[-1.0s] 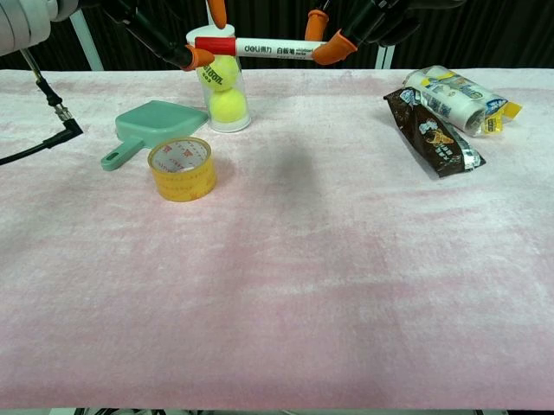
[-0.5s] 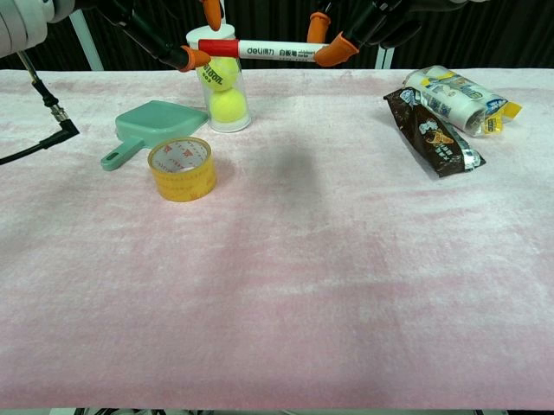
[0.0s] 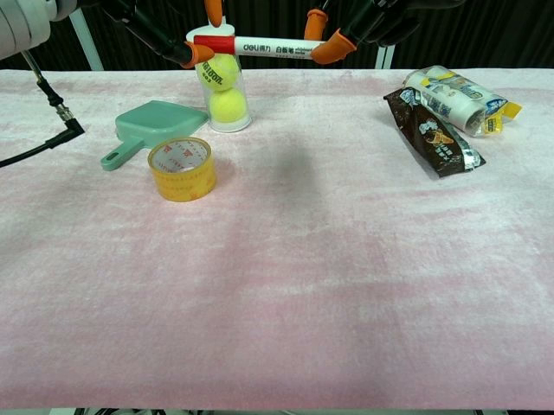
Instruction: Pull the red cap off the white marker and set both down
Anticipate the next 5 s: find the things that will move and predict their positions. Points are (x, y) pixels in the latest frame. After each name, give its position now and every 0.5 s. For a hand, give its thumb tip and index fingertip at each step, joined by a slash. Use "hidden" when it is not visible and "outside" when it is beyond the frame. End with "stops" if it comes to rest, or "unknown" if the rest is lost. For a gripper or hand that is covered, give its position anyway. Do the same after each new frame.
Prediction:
red marker cap: (214, 44) (216, 43) (217, 45) (217, 44) (200, 43) (150, 54) (107, 130) (118, 204) (120, 209) stops
white marker: (279, 48) (281, 47) (283, 49) (287, 49) (310, 47) (352, 61) (380, 125) (364, 173) (356, 183) (353, 199) (358, 207)
left robot hand: (213, 54)/(216, 25) (216, 54)/(219, 32) (219, 54)/(221, 34) (219, 54)/(219, 34) (202, 52)/(202, 32) (153, 63)/(152, 44) (104, 135)/(106, 116) (99, 190)/(107, 165) (87, 172)/(108, 101) (45, 90)/(56, 0) (10, 79)/(9, 0)
right robot hand: (313, 55)/(312, 40) (315, 54)/(314, 39) (316, 57)/(315, 41) (321, 56)/(320, 41) (343, 54)/(341, 38) (385, 68)/(382, 53) (412, 133)/(410, 120) (390, 180)/(390, 169) (381, 191)/(380, 179) (379, 201)/(376, 185) (386, 193)/(375, 155)

